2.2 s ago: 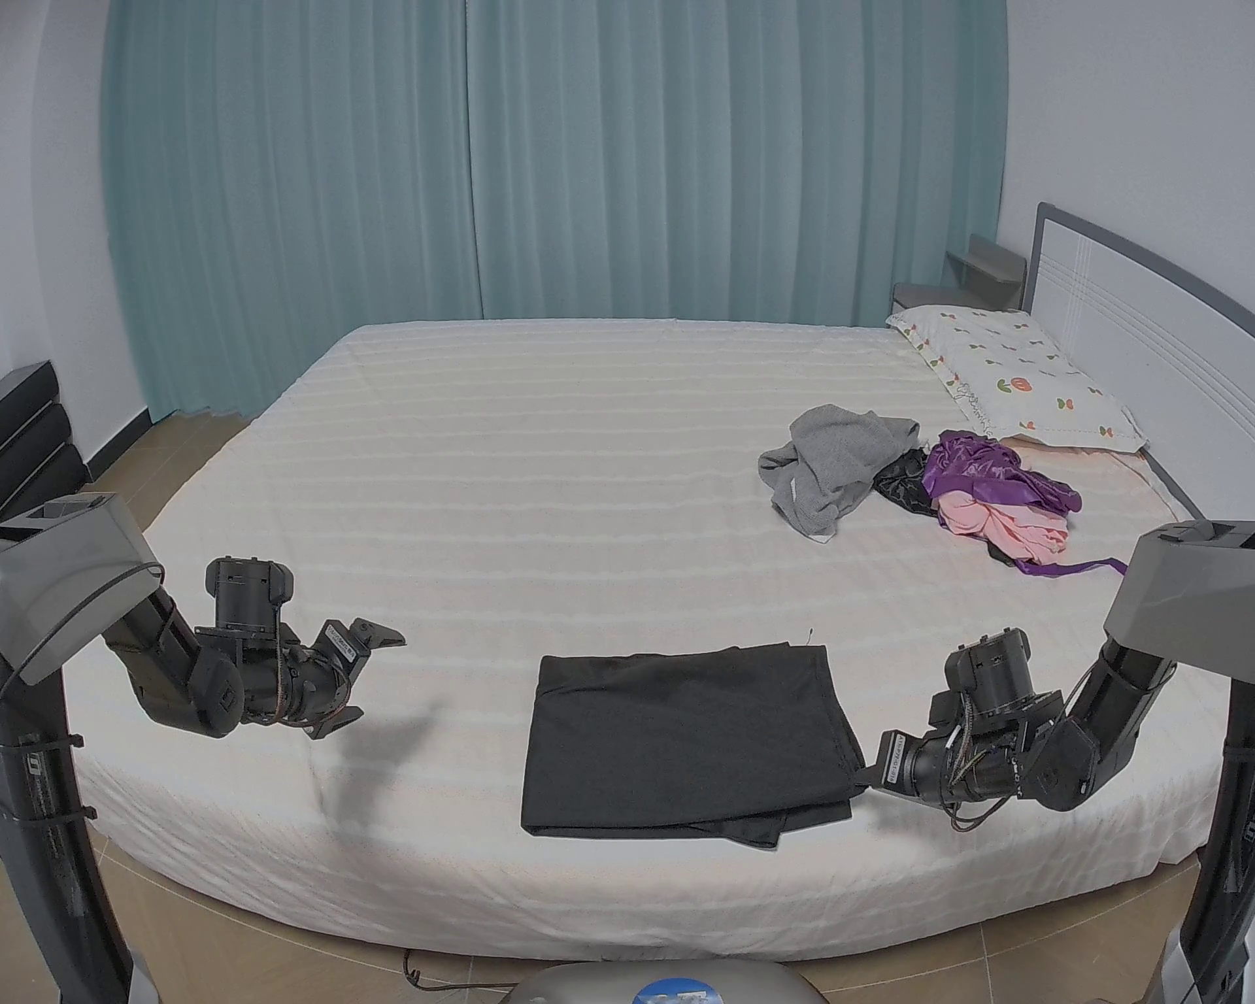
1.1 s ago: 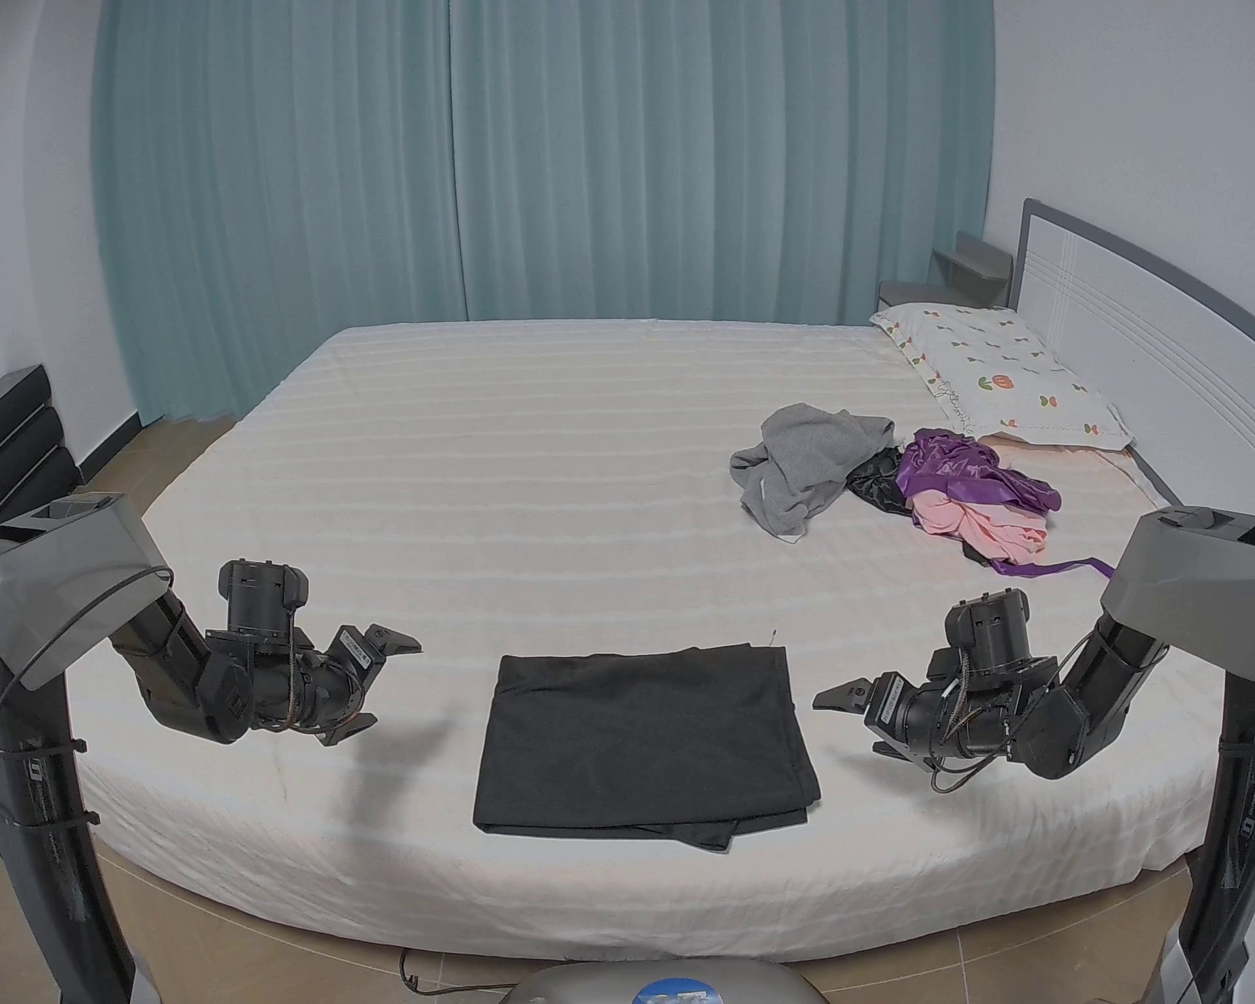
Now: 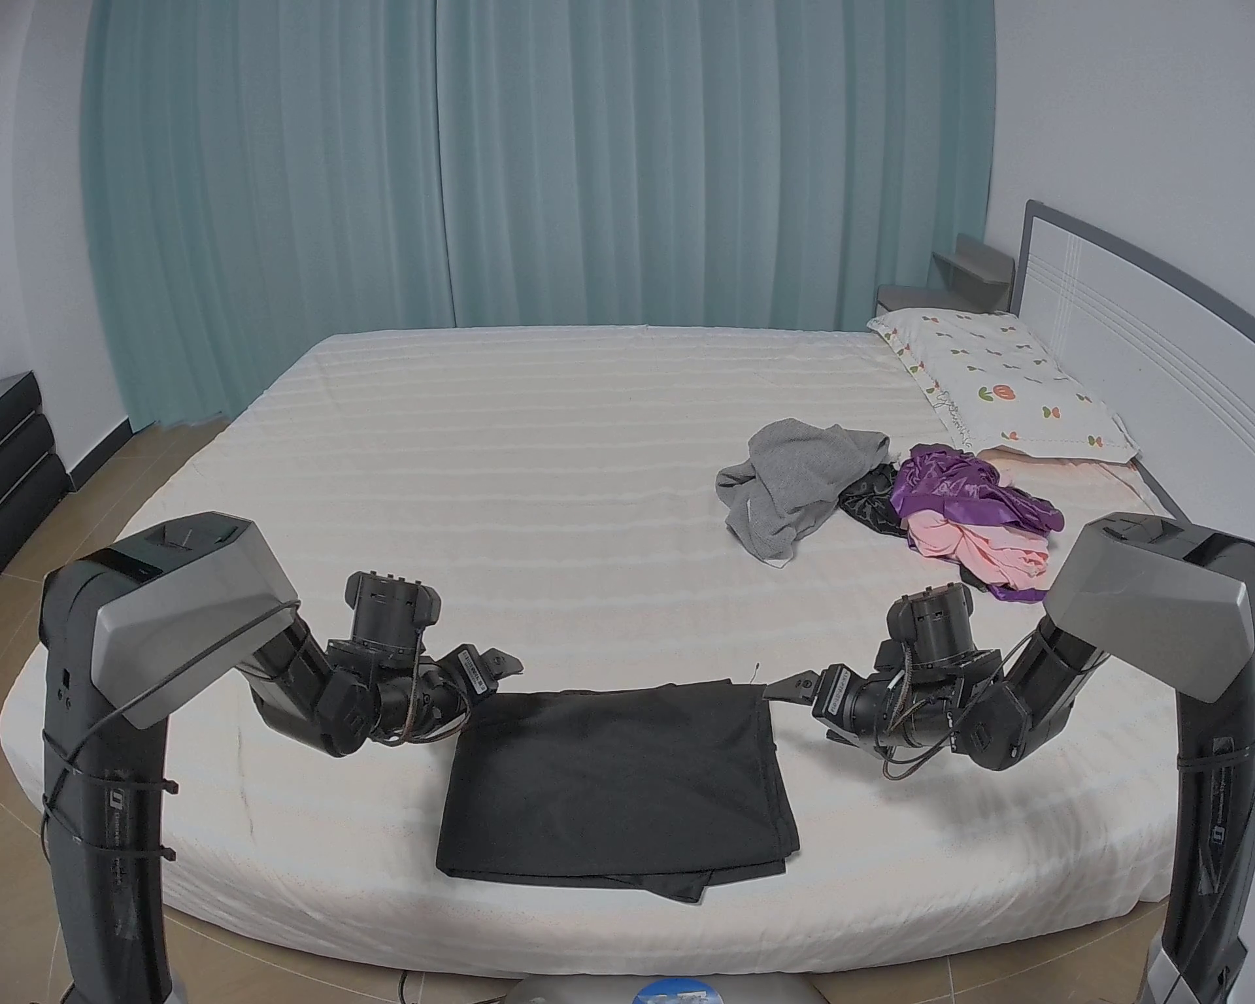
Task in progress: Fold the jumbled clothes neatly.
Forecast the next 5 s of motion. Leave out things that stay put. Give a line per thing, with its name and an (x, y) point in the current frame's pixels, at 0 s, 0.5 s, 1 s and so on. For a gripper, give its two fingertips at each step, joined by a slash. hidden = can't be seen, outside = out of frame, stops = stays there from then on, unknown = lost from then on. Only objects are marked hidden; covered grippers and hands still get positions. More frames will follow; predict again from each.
robot's left gripper: (451, 712)/(517, 670) (471, 701)/(506, 680) (477, 691)/(481, 688) (477, 694)/(481, 691) (461, 705)/(496, 681) (442, 725)/(501, 673) (451, 750)/(520, 720) (484, 753)/(496, 749) (481, 755)/(485, 753) stops
robot's right gripper: (769, 694)/(830, 734) (754, 672)/(815, 711) (734, 670)/(778, 697) (769, 670)/(773, 672) (751, 655)/(795, 683) (796, 656)/(849, 710) (827, 663)/(866, 729) stops

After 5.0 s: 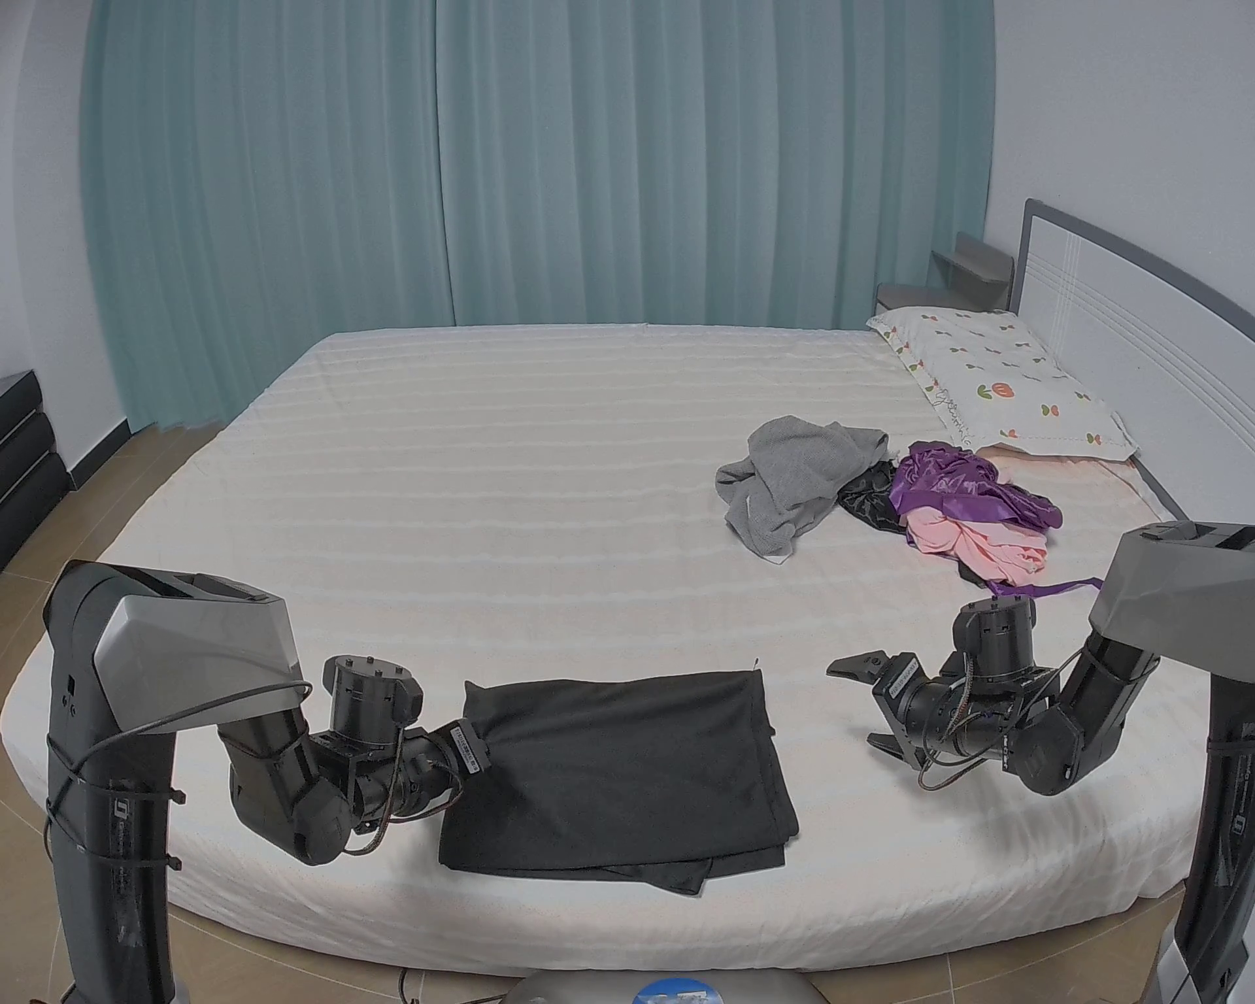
black folded garment: (618, 779) (620, 753) (617, 754) (605, 756) stops
robot's left gripper: (478, 750)/(482, 748) (471, 727)/(475, 725) (462, 720)/(466, 718) (452, 712)/(456, 709) (444, 707)/(448, 704) (443, 707)/(446, 704) (446, 713)/(450, 711) (444, 718)/(454, 711) (416, 734)/(475, 688) (380, 688)/(431, 627) (305, 619)/(354, 544)
robot's right gripper: (832, 671)/(871, 737) (832, 671)/(871, 737) (832, 671)/(871, 737) (832, 672)/(871, 738) (831, 672)/(870, 738) (830, 673)/(869, 738) (829, 674)/(868, 739) (829, 674)/(868, 740) (829, 675)/(868, 740) (849, 652)/(886, 720) (949, 582)/(990, 653)

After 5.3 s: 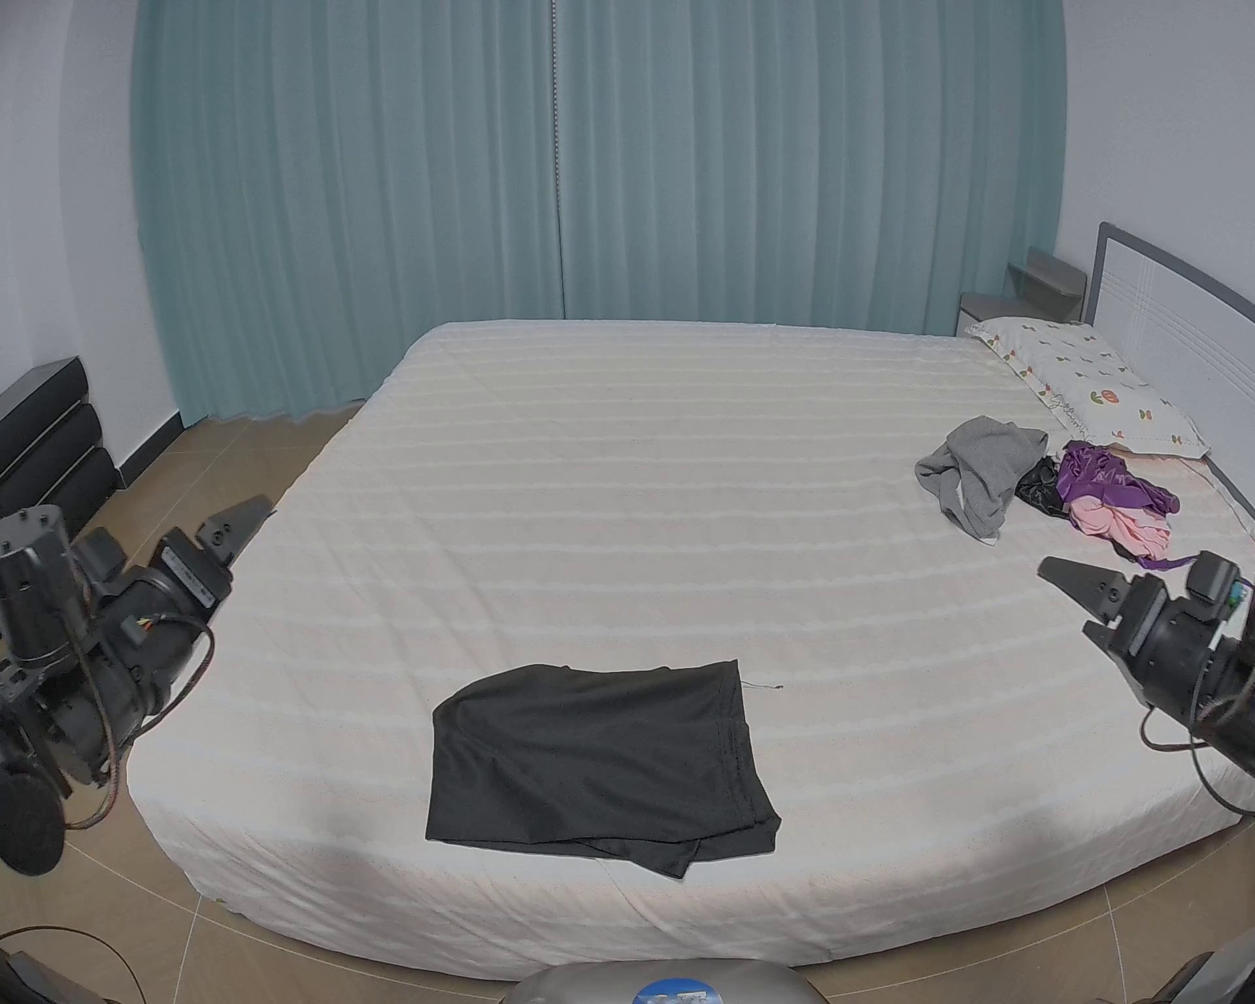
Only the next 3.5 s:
robot's left gripper: (215, 588)/(267, 509) (44, 628)/(89, 563) outside outside outside/(16, 778) (44, 821)/(128, 866) (63, 837)/(151, 886) (61, 836)/(148, 884)
robot's right gripper: (1043, 569)/(1085, 629) (1194, 683)/(1233, 679) (1240, 812)/outside (1254, 789)/outside (1201, 821)/outside (1175, 852)/(1248, 802) (1178, 850)/(1245, 803) (1158, 872)/(1226, 810)

